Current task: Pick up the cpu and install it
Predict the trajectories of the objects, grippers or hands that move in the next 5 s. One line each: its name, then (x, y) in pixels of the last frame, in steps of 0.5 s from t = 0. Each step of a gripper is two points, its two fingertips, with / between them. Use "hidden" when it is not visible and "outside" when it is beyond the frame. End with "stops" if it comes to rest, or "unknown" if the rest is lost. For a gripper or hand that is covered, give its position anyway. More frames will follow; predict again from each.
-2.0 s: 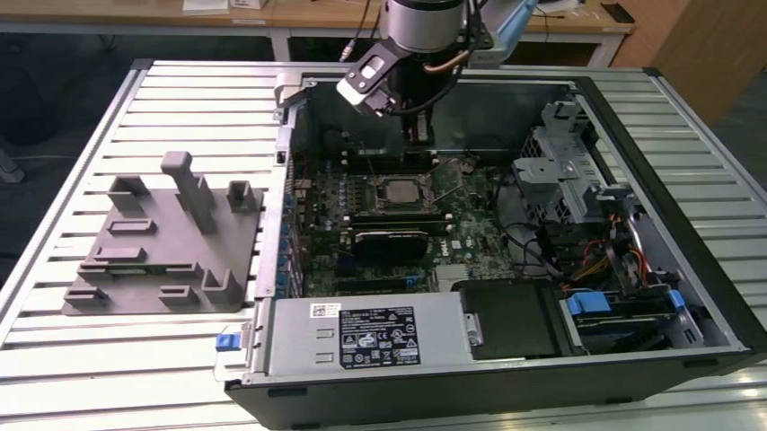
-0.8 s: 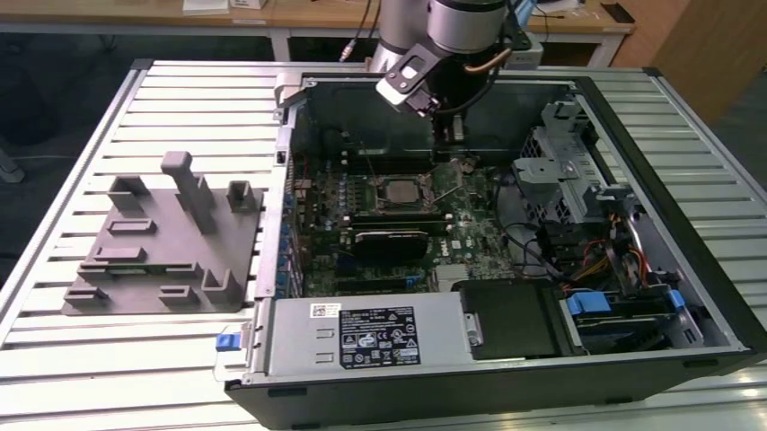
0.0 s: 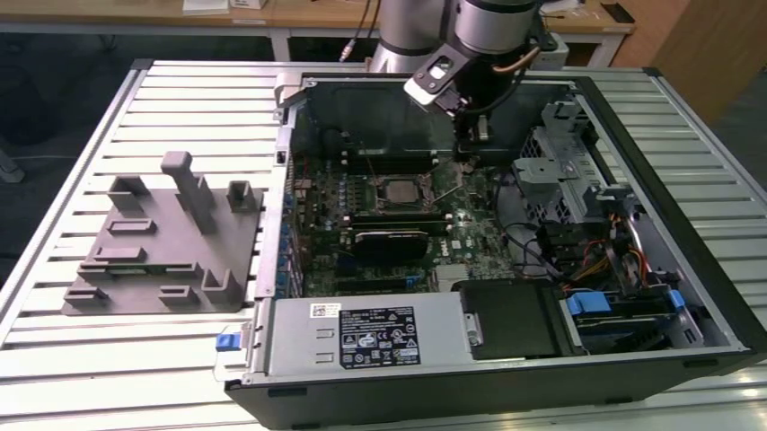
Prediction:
metal CPU socket lever with bent handle: (448, 189) (448, 189) (448, 189) (448, 189) (448, 189) (448, 189) (448, 189) (448, 189) (446, 188) (439, 184) (430, 181)
gripper: (458, 165)/(458, 164) (468, 164)/(467, 164) (471, 166)/(471, 165) (471, 170)/(471, 170) (471, 173)/(471, 173) (471, 176)/(471, 176) (470, 179)/(470, 178) (470, 179)/(470, 179) (466, 179)/(466, 179) (453, 179)/(453, 179) (443, 179)/(443, 179)

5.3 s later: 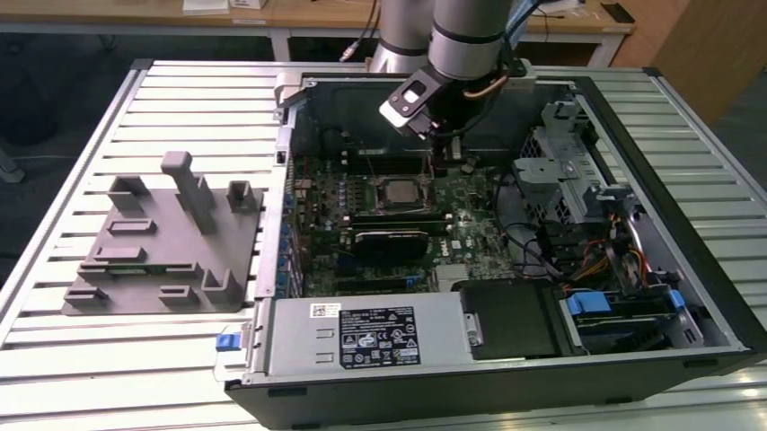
metal CPU socket lever with bent handle: (427, 180) (422, 182) (418, 185) (413, 187) (411, 189) (409, 191) stops
gripper: (437, 180)/(437, 179) (431, 180)/(431, 180) (426, 180)/(426, 180) (418, 182)/(418, 182) (413, 184)/(413, 184) (409, 187)/(409, 187) stops

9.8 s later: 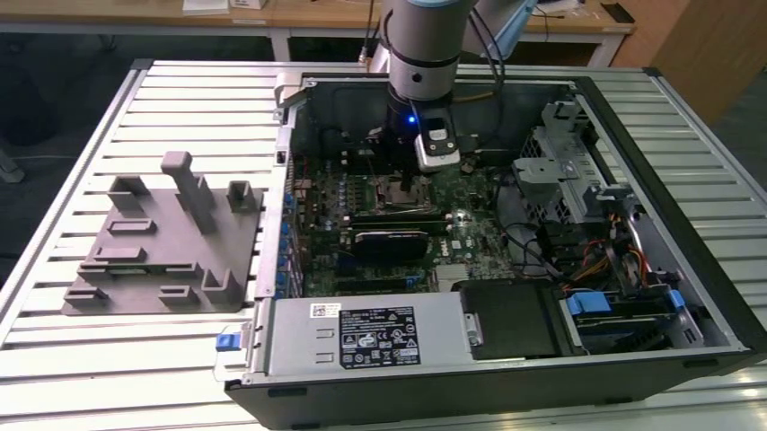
gripper: (406, 191)/(406, 191) (406, 191)/(406, 191) (406, 191)/(406, 191) (405, 192)/(405, 192) (401, 193)/(401, 193) (395, 194)/(394, 194) (387, 195)/(386, 195) stops

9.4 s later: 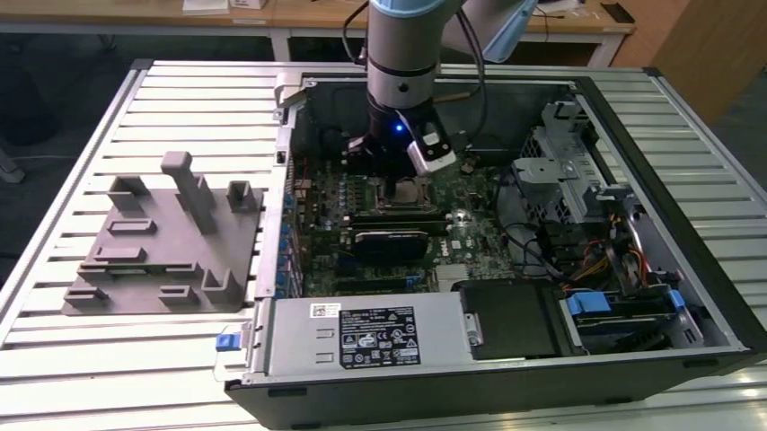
gripper: (390, 195)/(389, 195) (390, 191)/(390, 191) (390, 188)/(390, 188) (392, 188)/(392, 188) (401, 187)/(401, 187) (403, 185)/(403, 185) stops

